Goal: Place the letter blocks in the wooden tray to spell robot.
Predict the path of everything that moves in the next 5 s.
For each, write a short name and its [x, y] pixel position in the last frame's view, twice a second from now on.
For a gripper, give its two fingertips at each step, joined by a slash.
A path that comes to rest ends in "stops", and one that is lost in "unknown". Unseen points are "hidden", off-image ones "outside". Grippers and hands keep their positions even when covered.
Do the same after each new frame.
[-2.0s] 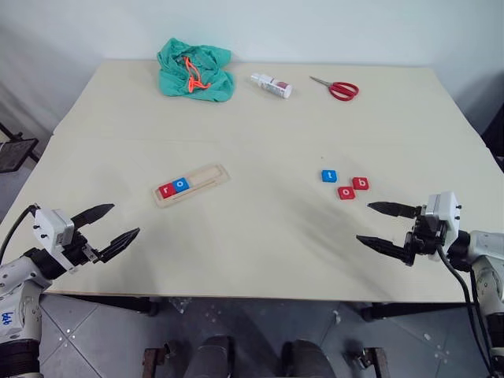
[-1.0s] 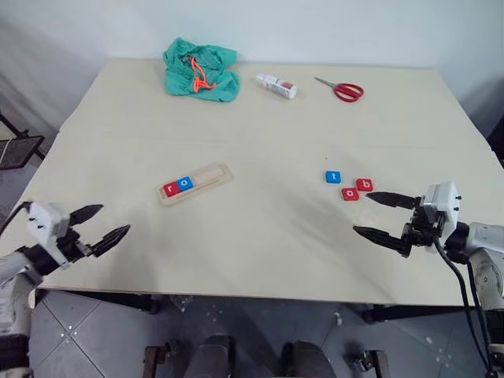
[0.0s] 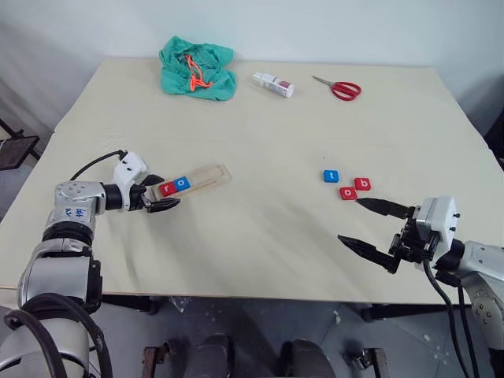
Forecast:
wooden tray: [191, 185] [194, 180] [210, 193] [254, 214] [291, 236] [291, 243] [291, 246] [292, 246] [290, 246] stops
red letter r block: [168, 189] [172, 187] [184, 198] [226, 215] [259, 232] [258, 238] [259, 240] [260, 240] [259, 240] [257, 240] [254, 241]
blue letter o block: [181, 183] [184, 180] [199, 193] [243, 213] [278, 232] [277, 239] [278, 242] [278, 242] [277, 242] [275, 242] [272, 242]
left gripper: [165, 180]/[181, 200] [168, 181]/[182, 199] [182, 189]/[192, 212] [228, 205]/[233, 231] [265, 220]/[265, 250] [264, 224]/[264, 255] [258, 214]/[258, 249] [244, 209]/[245, 246] [235, 215]/[237, 253] [234, 220]/[235, 257] [231, 222]/[233, 260]
right gripper: [355, 200]/[338, 235] [357, 195]/[338, 230] [354, 191]/[336, 228] [352, 210]/[341, 248] [351, 228]/[345, 265] [354, 222]/[345, 260] [364, 210]/[348, 241] [387, 199]/[355, 211] [390, 210]/[358, 218] [388, 198]/[356, 204] [378, 176]/[350, 176]

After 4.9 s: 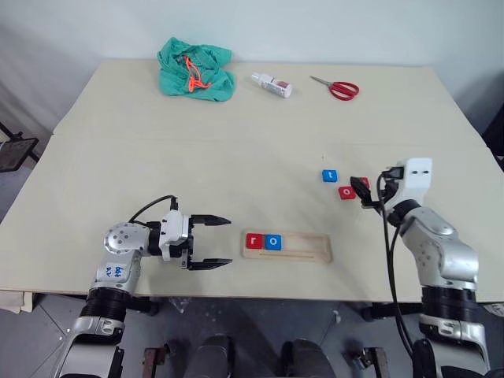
red letter b block: [361, 183] [359, 183] [357, 182] [359, 181] [363, 181] [363, 182] [367, 190] [362, 223] [358, 244] stops
right gripper: [379, 176]/[350, 176] [374, 175]/[348, 175] [369, 175]/[346, 175] [369, 175]/[348, 175] [372, 175]/[350, 175] [372, 178]/[353, 179] [375, 187]/[359, 191] [371, 220]/[353, 224] [369, 241]/[346, 245] [374, 239]/[343, 250] [378, 239]/[365, 270]

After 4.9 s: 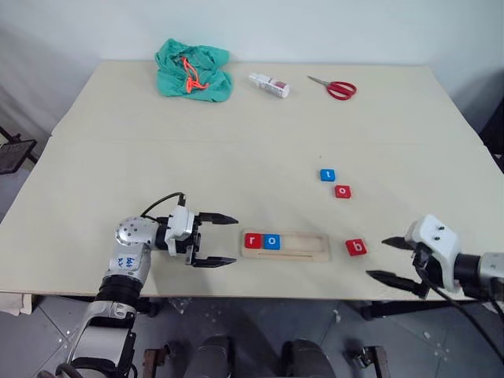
red letter b block: [356, 247] [360, 250] [355, 241] [349, 232] [342, 223] [334, 226] [311, 234] [292, 242] stops
left gripper: [239, 222]/[237, 260] [235, 224]/[233, 263] [227, 225]/[226, 264] [220, 226]/[220, 266] [211, 224]/[212, 264] [211, 218]/[214, 256] [212, 217]/[216, 255] stops
right gripper: [381, 242]/[365, 272] [365, 230]/[365, 265] [359, 225]/[358, 254] [352, 221]/[350, 243] [344, 215]/[341, 232] [336, 218]/[333, 235] [314, 226]/[310, 244] [294, 234]/[292, 251] [290, 234]/[288, 252] [293, 233]/[291, 250] [297, 224]/[294, 251]

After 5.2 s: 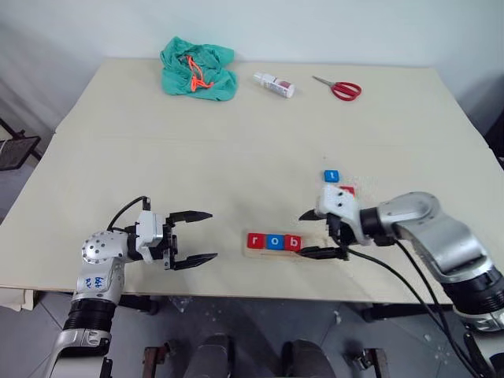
right gripper: [298, 219]/[295, 252] [296, 228]/[294, 249] [294, 236]/[292, 247] [293, 241]/[292, 244] [296, 240]/[295, 243] [303, 234]/[299, 239] [350, 206]/[331, 219] [368, 199]/[339, 213] [365, 194]/[336, 204] [362, 189]/[333, 195] [355, 193]/[332, 198]

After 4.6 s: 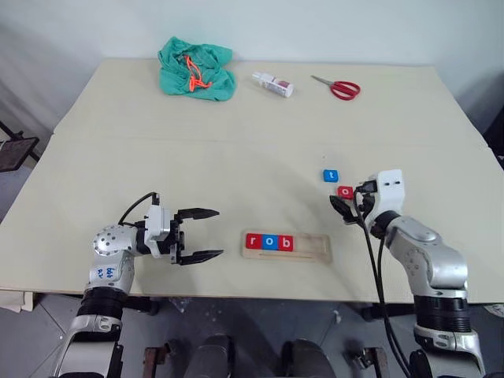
red letter o block: [346, 192] [345, 195] [343, 198] [352, 231] [354, 241] [354, 240] [357, 242] [355, 240] [346, 235] [321, 234] [310, 236]
right gripper: [358, 191]/[330, 196] [355, 194]/[333, 198] [352, 198]/[335, 201] [361, 229]/[340, 234] [364, 237]/[330, 244] [365, 228]/[350, 257] [357, 221]/[353, 253] [352, 226]/[352, 253] [347, 228]/[345, 244] [323, 226]/[320, 242] [312, 228]/[308, 245]

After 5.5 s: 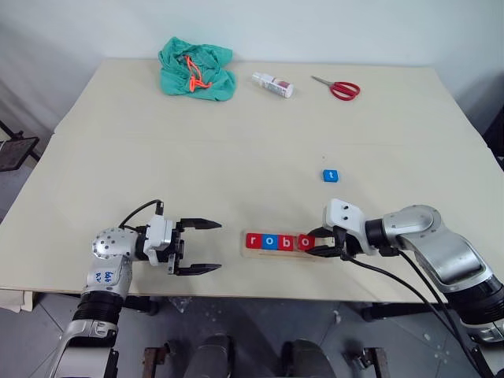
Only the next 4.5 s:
red letter r block: [254, 241] [254, 241] [253, 241] [252, 241] [253, 241] [253, 241] [251, 241] [247, 241] stops
red letter b block: [286, 243] [286, 243] [286, 243] [285, 243] [286, 243] [284, 242] [283, 242] [279, 242] stops
red letter o block: [306, 243] [302, 242] [301, 243] [302, 243] [302, 244] [300, 243] [298, 242] [295, 242] stops
blue letter t block: [330, 176] [331, 176] [330, 176] [328, 176] [330, 176] [331, 176] [330, 175] [324, 174] [319, 173] [318, 178]
left gripper: [222, 226]/[221, 265] [221, 224]/[222, 264] [221, 223]/[222, 262] [220, 222]/[223, 261] [222, 222]/[224, 260] [222, 219]/[224, 258] [223, 216]/[224, 255] [222, 221]/[224, 260] [220, 227]/[223, 266] [222, 223]/[225, 262]
right gripper: [308, 234]/[305, 251] [303, 232]/[301, 250] [311, 232]/[308, 249] [323, 232]/[320, 247] [312, 239]/[311, 242] [326, 223]/[319, 229] [365, 194]/[337, 210] [348, 181]/[322, 191] [331, 168]/[307, 172] [327, 175]/[310, 180]

